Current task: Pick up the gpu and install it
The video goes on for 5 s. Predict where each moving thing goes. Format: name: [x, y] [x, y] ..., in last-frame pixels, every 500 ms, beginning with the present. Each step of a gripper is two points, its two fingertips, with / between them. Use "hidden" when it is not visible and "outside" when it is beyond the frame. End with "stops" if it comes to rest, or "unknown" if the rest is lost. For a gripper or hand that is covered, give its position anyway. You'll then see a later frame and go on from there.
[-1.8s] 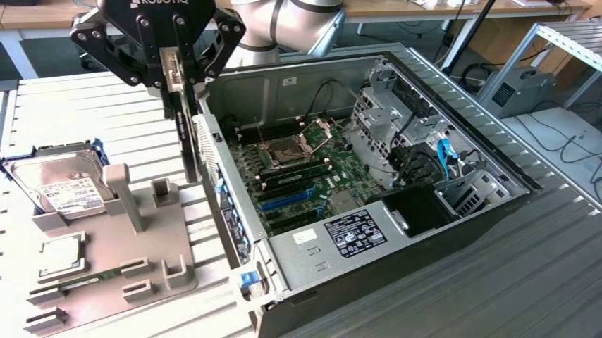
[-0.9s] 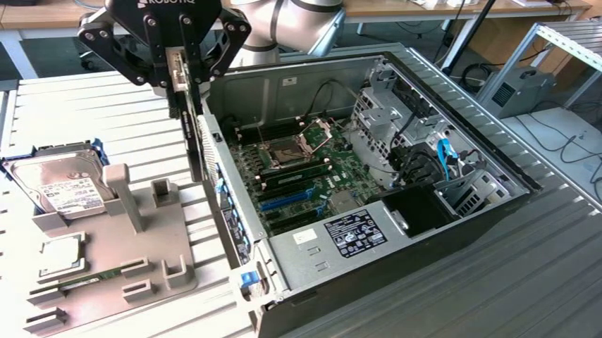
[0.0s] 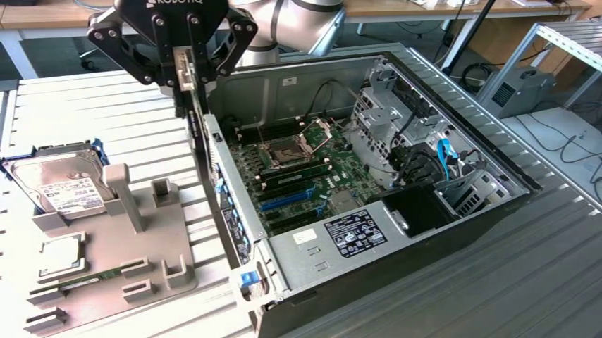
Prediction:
graphics card: [197, 124] [200, 124] [203, 124] [207, 123] [212, 123] [217, 123] [220, 122] [223, 122] [225, 122] [228, 121] [231, 121]
gripper: [201, 110]/[185, 112] [204, 109]/[188, 112] [208, 109]/[192, 111] [211, 108]/[195, 111] [215, 108]/[199, 110] [220, 107]/[204, 109] [223, 106]/[207, 109] [226, 106]/[210, 108] [228, 106]/[213, 108] [231, 105]/[215, 107] [233, 105]/[218, 107]

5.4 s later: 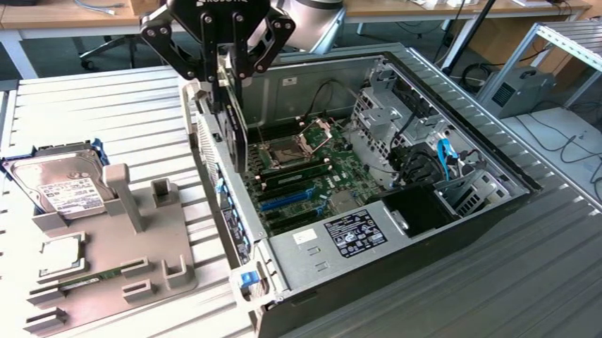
graphics card: [233, 121] [235, 121] [238, 121] [240, 121] [242, 121] [245, 120] [247, 120] [249, 120] [252, 120] [255, 120] [258, 121]
gripper: [235, 105]/[220, 107] [237, 104]/[222, 107] [239, 104]/[224, 106] [241, 104]/[226, 106] [243, 104]/[228, 106] [245, 104]/[230, 106] [247, 104]/[233, 106] [250, 104]/[235, 106] [254, 104]/[240, 106] [258, 104]/[243, 106] [261, 103]/[246, 105]

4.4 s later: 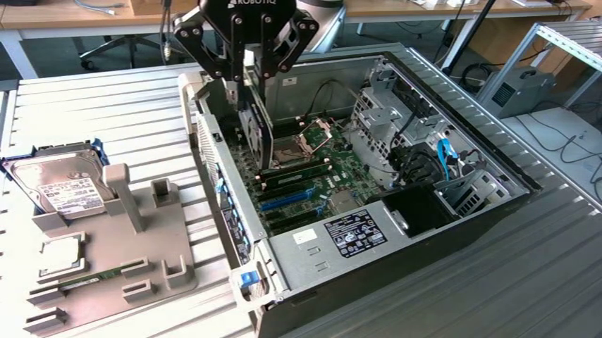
graphics card: [254, 120] [257, 121] [260, 121] [264, 121] [267, 121] [269, 121] [272, 121] [275, 121] [278, 121] [280, 121] [283, 121]
gripper: [257, 104]/[242, 106] [260, 103]/[246, 105] [263, 103]/[249, 105] [266, 104]/[252, 106] [269, 104]/[255, 106] [272, 104]/[258, 106] [275, 104]/[261, 106] [277, 104]/[264, 106] [280, 104]/[266, 106] stops

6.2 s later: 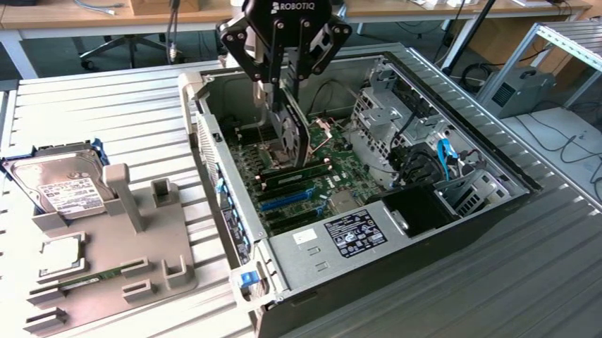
graphics card: [289, 121] [291, 121] [294, 122] [297, 122] [298, 122] [300, 123] [303, 124] [304, 126] [305, 129] stops
gripper: [289, 105]/[276, 107] [293, 105]/[280, 107] [296, 105]/[283, 107] [298, 105]/[285, 107] [299, 106]/[286, 107] [301, 106]/[288, 108] [303, 107]/[290, 109] [305, 107]/[292, 109] [305, 109]/[292, 111] [304, 113]/[292, 115] [304, 115]/[292, 117]

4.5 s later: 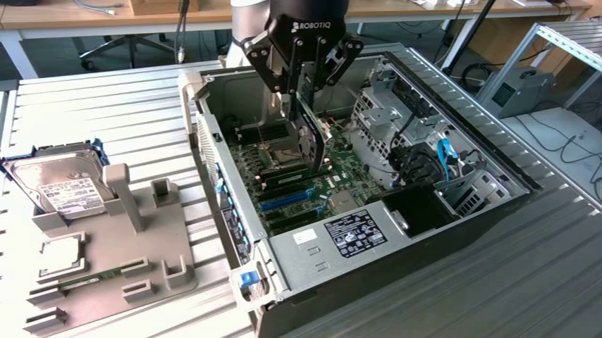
graphics card: [305, 131] [304, 133] [303, 135] [303, 137] [303, 139] [303, 141] [302, 142] [304, 142] [307, 142] [310, 141] [315, 140]
gripper: [304, 113]/[292, 115] [304, 115]/[292, 117] [304, 118]/[292, 120] [304, 120]/[292, 122] [303, 123]/[291, 125] [303, 125]/[291, 128] [303, 127]/[291, 129] [303, 126]/[292, 129] [306, 126]/[295, 128] [310, 126]/[299, 128] [315, 126]/[304, 128]

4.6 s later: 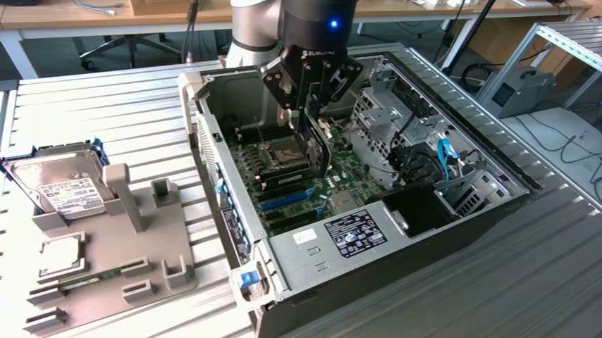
graphics card: [310, 141] [316, 140] [321, 139] [325, 138] stops
gripper: [311, 126]/[300, 128] [317, 126]/[306, 128] [323, 126]/[312, 128] [329, 127]/[319, 128] [329, 125]/[319, 127] [328, 124]/[318, 126] [327, 121]/[317, 123] [326, 121]/[316, 123] [328, 123]/[318, 125] stops

